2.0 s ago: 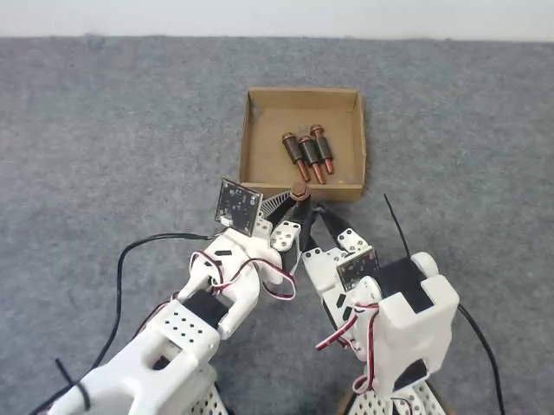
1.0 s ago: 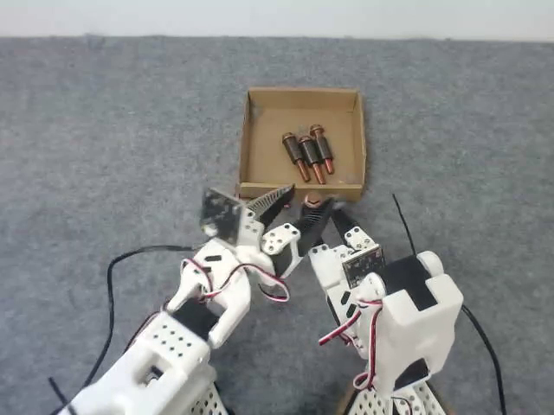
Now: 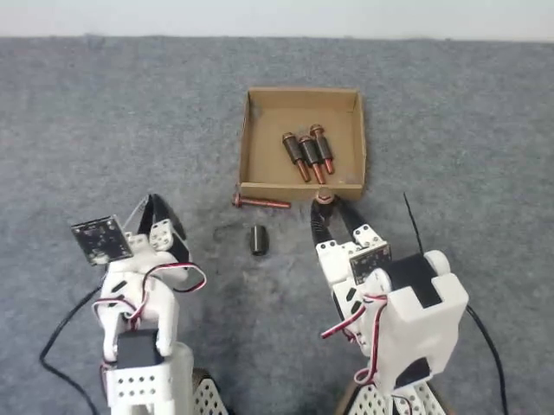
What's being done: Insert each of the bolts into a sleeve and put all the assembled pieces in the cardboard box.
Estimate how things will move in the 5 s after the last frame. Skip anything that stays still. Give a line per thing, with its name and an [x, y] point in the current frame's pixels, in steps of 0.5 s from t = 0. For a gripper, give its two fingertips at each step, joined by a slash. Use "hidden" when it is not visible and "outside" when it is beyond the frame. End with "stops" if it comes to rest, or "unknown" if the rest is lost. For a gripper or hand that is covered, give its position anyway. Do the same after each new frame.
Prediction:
copper bolt: [324, 204] [337, 163] [336, 129] hidden hidden hidden hidden hidden [346, 153] stops
black sleeve: [324, 206] [336, 165] [335, 131] hidden hidden hidden hidden hidden [345, 146] stops
left gripper: [150, 195]/[156, 195] [159, 236]/[165, 235] stops
right gripper: [314, 202]/[334, 197] [325, 160]/[349, 156] [325, 127]/[347, 121] [329, 124]/[349, 118] [334, 141]/[354, 137] [310, 166]/[330, 161] [286, 192]/[307, 185] [265, 218]/[288, 210] [249, 240]/[273, 230] [249, 240]/[270, 232] [263, 240]/[282, 234]

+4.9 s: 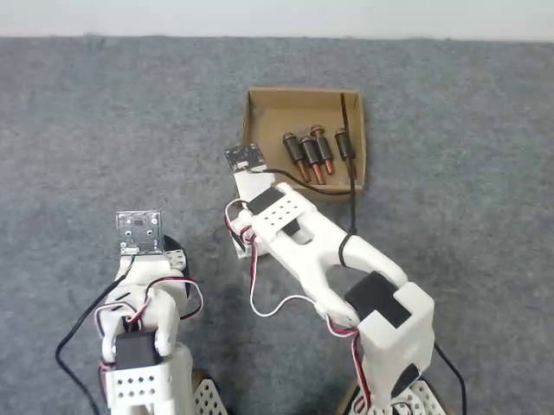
copper bolt: hidden hidden [261, 202] [261, 202] [261, 202] [261, 202] [261, 202] [261, 202] [261, 202] [255, 211] [245, 229]
left gripper: [159, 237]/[165, 236] [159, 237]/[165, 236] [159, 237]/[165, 236] [168, 224]/[174, 224] [193, 204]/[200, 204] [215, 198]/[227, 196] [230, 201]/[250, 195] [244, 205]/[268, 193] [244, 207]/[263, 191] [241, 207]/[255, 198] [233, 218]/[247, 214]
right gripper: [250, 240]/[268, 233] [316, 240]/[334, 236] [376, 244]/[395, 244] [394, 256]/[413, 258] stops

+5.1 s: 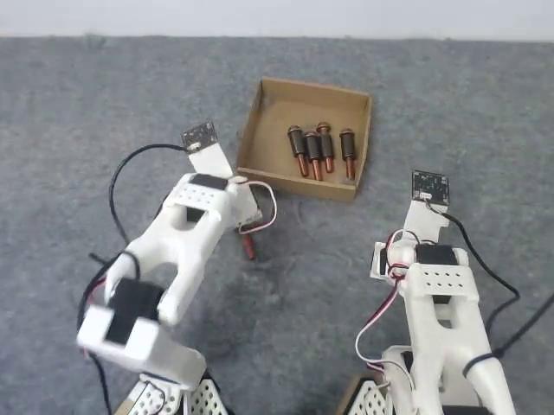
copper bolt: [242, 233] [205, 225] [190, 233] [188, 233] [188, 233] [188, 233] [188, 233] [188, 233] [188, 223] [198, 205] hidden
black sleeve: hidden hidden hidden [319, 201] [298, 169] [289, 155] [275, 177] [276, 214] [279, 228] stops
left gripper: [231, 221]/[245, 218] [198, 212]/[212, 212] [183, 219]/[197, 219] [181, 219]/[195, 219] [181, 219]/[195, 219] [181, 219]/[195, 219] [181, 219]/[195, 219] [181, 219]/[195, 219] [180, 211]/[193, 209] [188, 192]/[202, 189] [203, 160]/[217, 158]
right gripper: [393, 259]/[412, 260] [393, 259]/[412, 260] [360, 245]/[379, 243] [318, 208]/[337, 203] [288, 169]/[309, 165] [277, 155]/[298, 150] [264, 177]/[284, 171] [267, 214]/[284, 205] [269, 227]/[287, 218] stops

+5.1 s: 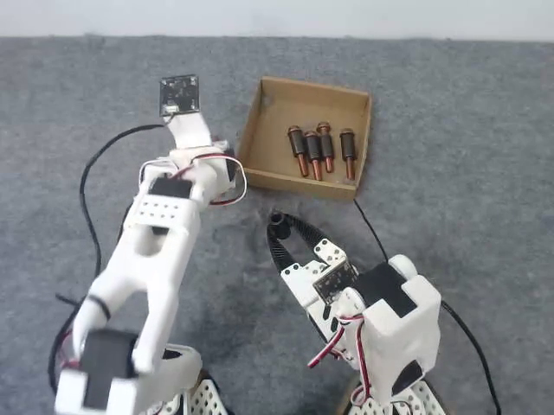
copper bolt: hidden [214, 137] [229, 158] [243, 180] [246, 188] [250, 193] [255, 199] [258, 207] [262, 216] [264, 218] [267, 218]
black sleeve: [279, 226] [275, 228] [263, 228] [263, 228] [263, 227] [264, 227] [265, 229] [266, 231] [267, 228] [267, 224] [268, 221]
left gripper: [203, 152]/[217, 150] [203, 124]/[217, 123] [217, 146]/[232, 144] [229, 165]/[244, 162] [230, 172]/[245, 168] [233, 177]/[249, 174] [240, 183]/[255, 180] [243, 191]/[258, 189] [246, 200]/[262, 198] [247, 202]/[263, 200] [249, 201]/[267, 201]
right gripper: [268, 226]/[287, 216] [266, 227]/[284, 219] [254, 230]/[272, 219] [254, 229]/[272, 217] [254, 229]/[272, 217] [254, 229]/[272, 218] [255, 230]/[273, 219] [256, 232]/[275, 222] [257, 229]/[275, 219] [259, 224]/[276, 214] [259, 220]/[277, 211]

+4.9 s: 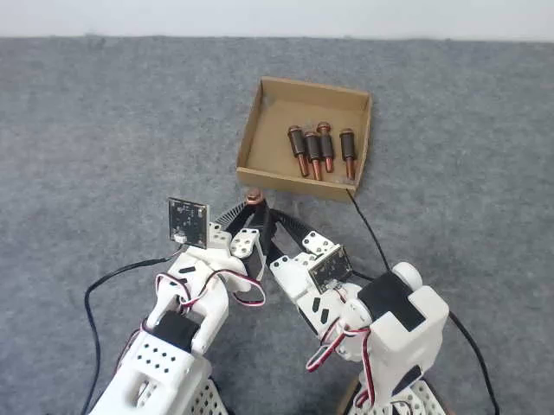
copper bolt: [266, 217] [273, 222] [276, 225] [282, 222] [286, 220] [287, 218] [303, 192] [330, 150] [345, 127] hidden hidden
black sleeve: [267, 220] [272, 221] [274, 222] [280, 218] [284, 214] [285, 213] [302, 187] [328, 145] [345, 122] hidden hidden
left gripper: [248, 201]/[265, 201] [250, 200]/[277, 202] [245, 197]/[273, 200] [208, 187]/[223, 188] [185, 188]/[191, 188] [180, 192]/[186, 192] [179, 207]/[185, 207] [180, 231]/[186, 231] [180, 246]/[186, 245] stops
right gripper: [258, 220]/[275, 211] [263, 219]/[281, 210] [265, 220]/[283, 211] [270, 215]/[288, 206] [274, 211]/[292, 202] [275, 210]/[293, 201] [291, 184]/[310, 177] [317, 143]/[338, 137] [333, 121]/[354, 118] [334, 131]/[356, 127] [337, 134]/[357, 131]

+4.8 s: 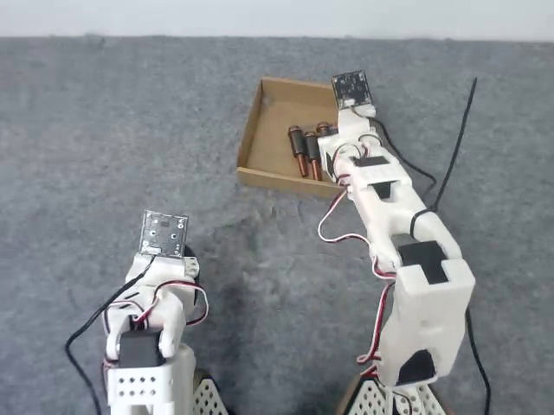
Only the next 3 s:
right gripper: [335, 137]/[357, 133] [339, 131]/[356, 128] [343, 125]/[355, 124] [368, 163]/[378, 162] [378, 205]/[387, 205] [376, 244]/[384, 244] [373, 284]/[382, 283]

